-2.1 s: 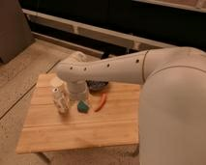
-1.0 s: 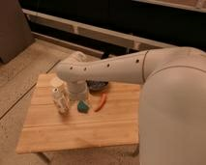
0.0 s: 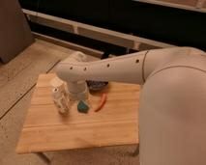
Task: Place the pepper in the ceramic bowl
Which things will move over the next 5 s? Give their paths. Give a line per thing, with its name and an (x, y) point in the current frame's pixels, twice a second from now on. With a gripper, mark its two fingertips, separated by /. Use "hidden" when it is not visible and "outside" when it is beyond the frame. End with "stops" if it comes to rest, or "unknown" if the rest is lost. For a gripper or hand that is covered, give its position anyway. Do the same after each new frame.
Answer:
robot's right gripper: (71, 109)/(91, 106) (73, 103)/(92, 102) (73, 103)/(92, 102) (83, 103)/(101, 104) (93, 100)/(110, 104) (94, 100)/(111, 104) (102, 102)/(119, 107) (103, 101)/(118, 107) (102, 102)/(117, 107) (100, 99)/(115, 101) (101, 104)/(116, 106)

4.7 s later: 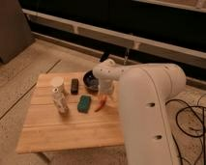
red chili pepper: (102, 103) (103, 104) (105, 104) (106, 98) (110, 89) (114, 78) (114, 71) (108, 69) (102, 70) (99, 71) hidden
robot's right gripper: (99, 100)/(114, 102) (103, 105)/(115, 107) (107, 103)/(109, 103) (108, 96)/(109, 97) (112, 81)/(113, 81) (115, 76)/(116, 76) (118, 66)/(119, 67) (106, 67)/(107, 68) (101, 69)/(102, 69) (101, 69)/(102, 69) (97, 74)/(98, 74)

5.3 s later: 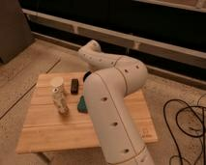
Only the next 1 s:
robot's right gripper: (98, 76)/(99, 76) (98, 80)/(101, 80) (93, 80)/(106, 81)

